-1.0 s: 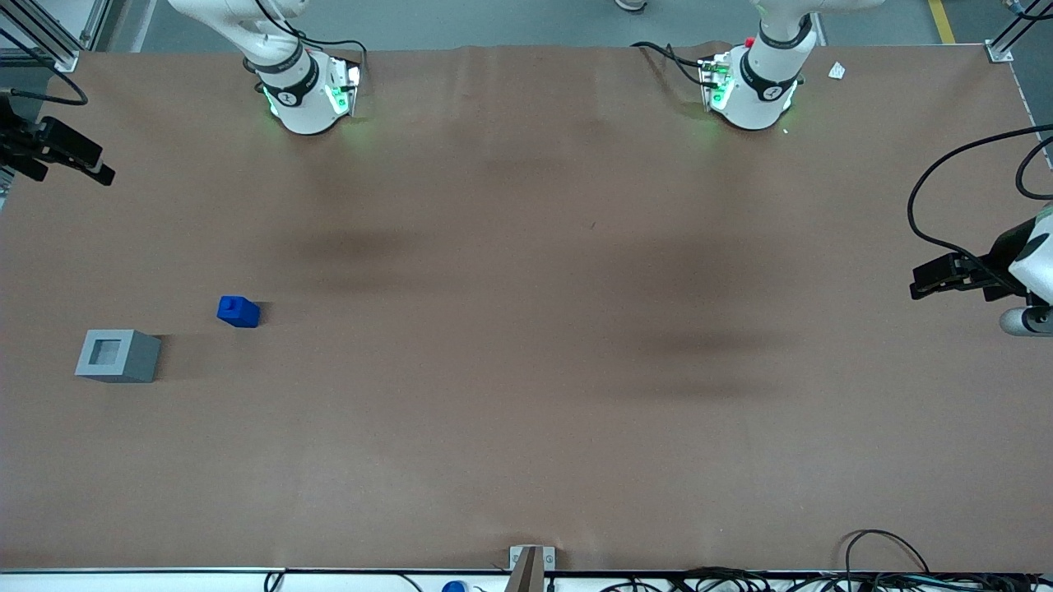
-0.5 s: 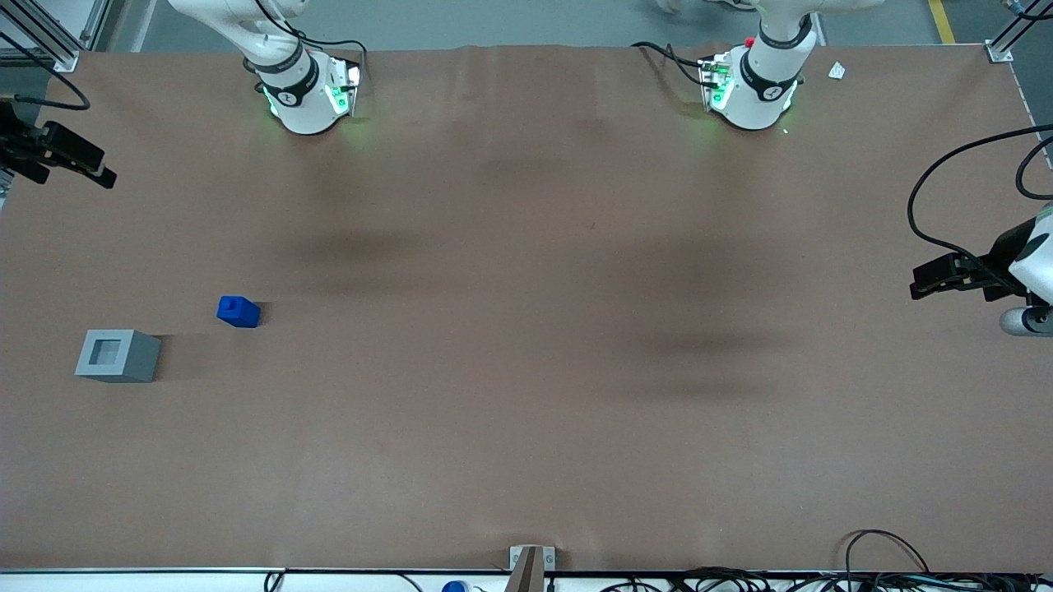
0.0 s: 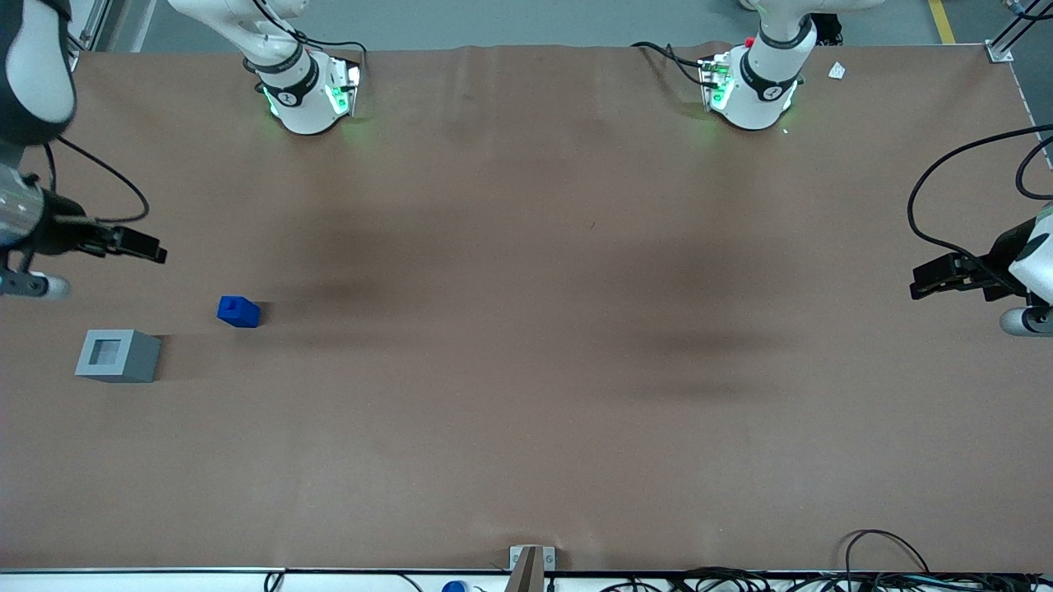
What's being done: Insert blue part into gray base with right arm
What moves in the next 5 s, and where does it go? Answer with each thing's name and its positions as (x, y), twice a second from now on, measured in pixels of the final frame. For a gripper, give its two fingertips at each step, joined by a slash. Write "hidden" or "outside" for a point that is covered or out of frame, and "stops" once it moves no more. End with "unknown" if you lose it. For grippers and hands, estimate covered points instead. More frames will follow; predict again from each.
blue block part: (239, 311) (239, 311) (239, 311) (239, 311) (239, 311) (226, 313) (177, 326) (118, 342) (93, 349) stops
gripper: (109, 252)/(163, 257) (162, 290)/(209, 295) (188, 301)/(231, 305) (198, 310)/(237, 313) (212, 311)/(245, 313) (216, 311)/(238, 312) (136, 330)/(160, 333) (76, 343)/(101, 346) (65, 355)/(91, 356) stops

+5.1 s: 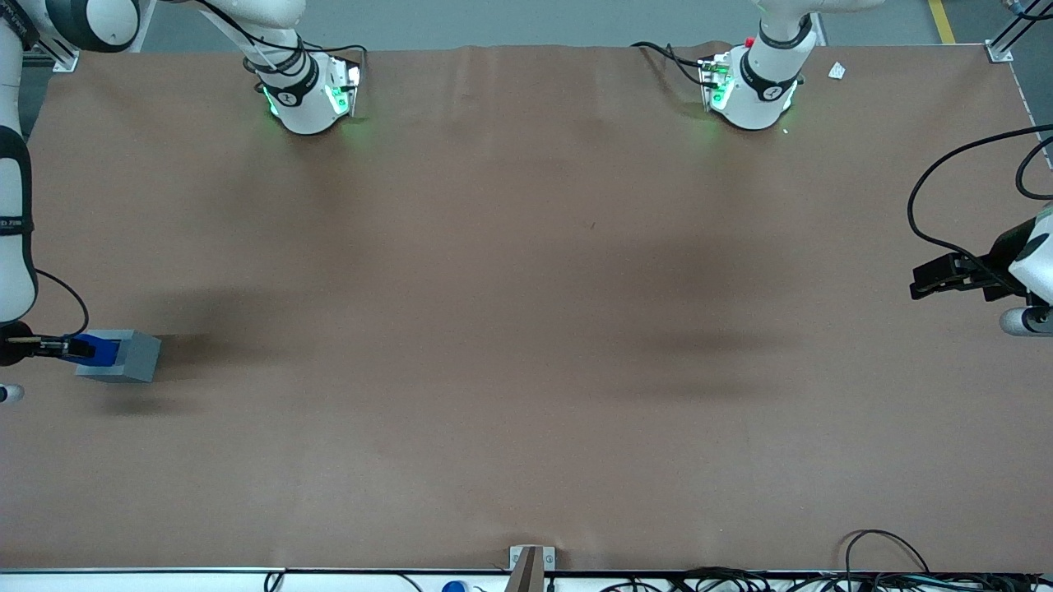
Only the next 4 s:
gripper: (67, 351)/(93, 352) (72, 347)/(97, 347) (72, 346)/(97, 346) (71, 345)/(96, 345) (73, 346)/(98, 346) (72, 351)/(98, 351) (73, 353)/(102, 353) (37, 347)/(88, 345) outside/(53, 289)

